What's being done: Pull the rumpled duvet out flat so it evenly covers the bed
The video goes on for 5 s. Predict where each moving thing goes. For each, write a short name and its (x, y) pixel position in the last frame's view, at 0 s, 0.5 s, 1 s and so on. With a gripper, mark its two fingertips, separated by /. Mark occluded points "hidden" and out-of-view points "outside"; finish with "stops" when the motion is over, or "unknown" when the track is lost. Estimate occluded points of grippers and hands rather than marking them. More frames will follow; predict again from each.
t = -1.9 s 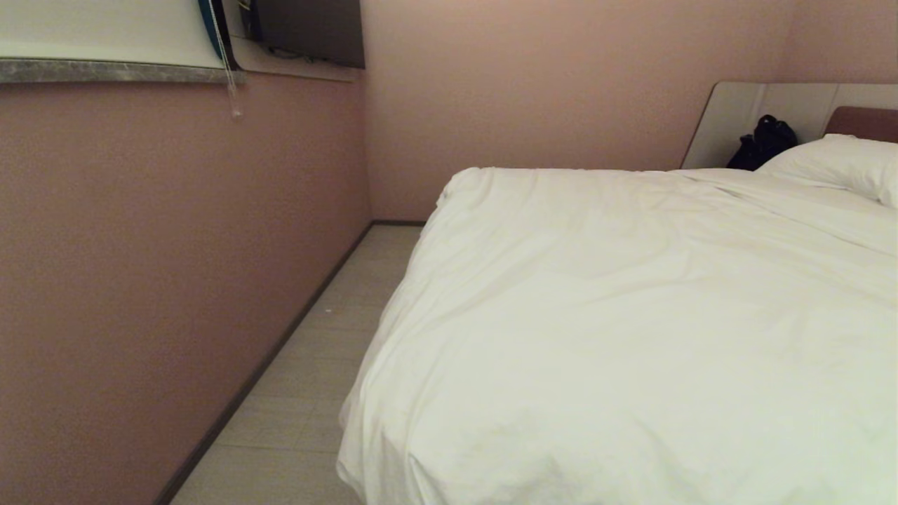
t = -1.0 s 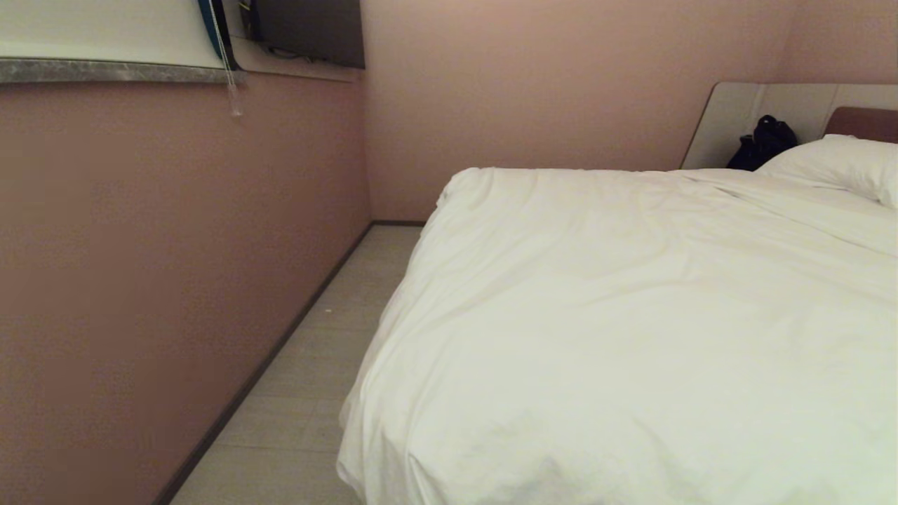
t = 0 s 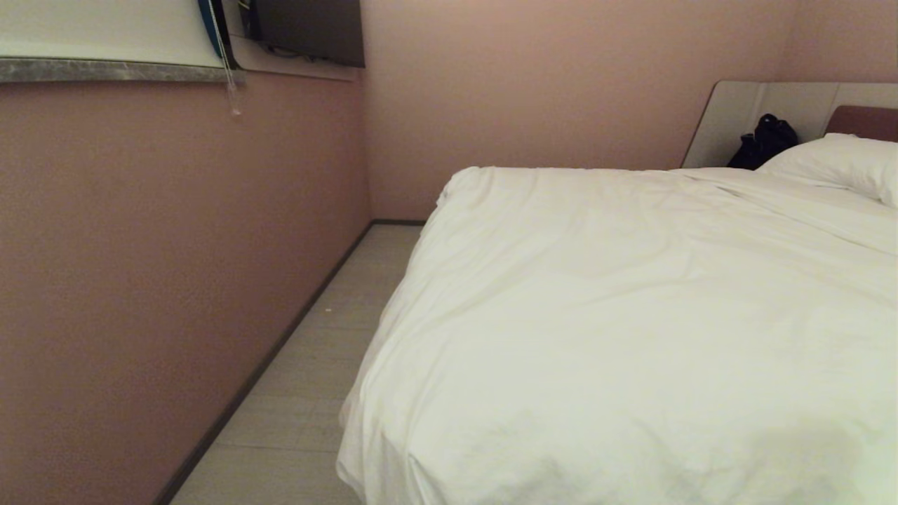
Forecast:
robot's right gripper: outside outside outside outside outside outside outside outside outside outside/(729, 397) outside

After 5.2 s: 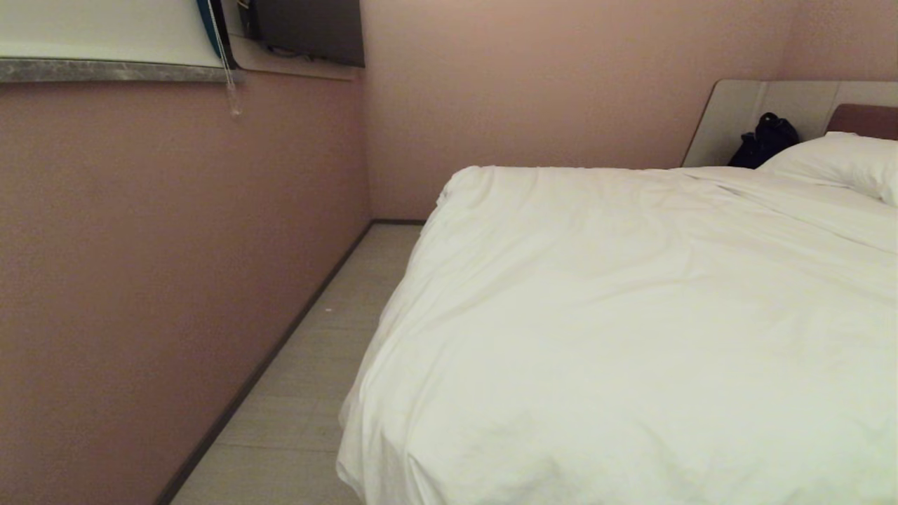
robot's right gripper: outside outside outside outside outside outside outside outside outside outside (896, 480)/(896, 480)

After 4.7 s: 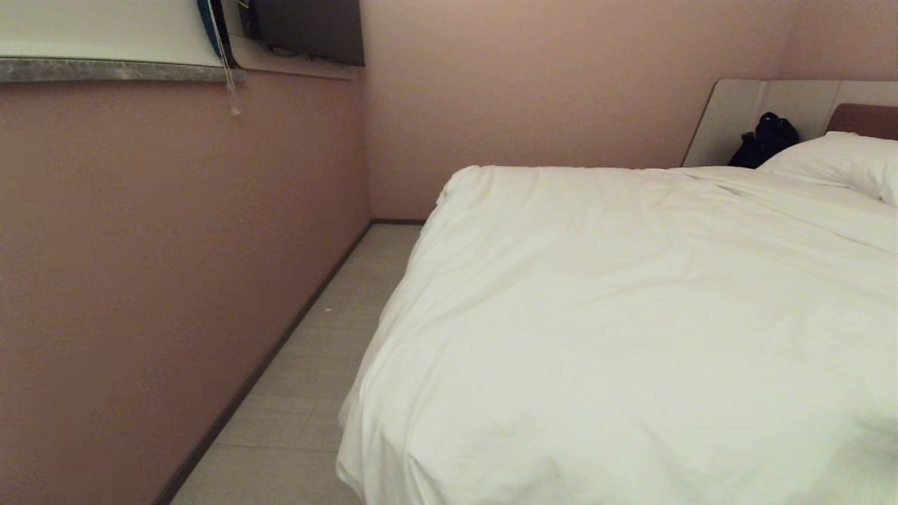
robot's right gripper: outside outside outside outside outside (887, 372)/(888, 372) outside (855, 310)/(855, 310) outside outside outside

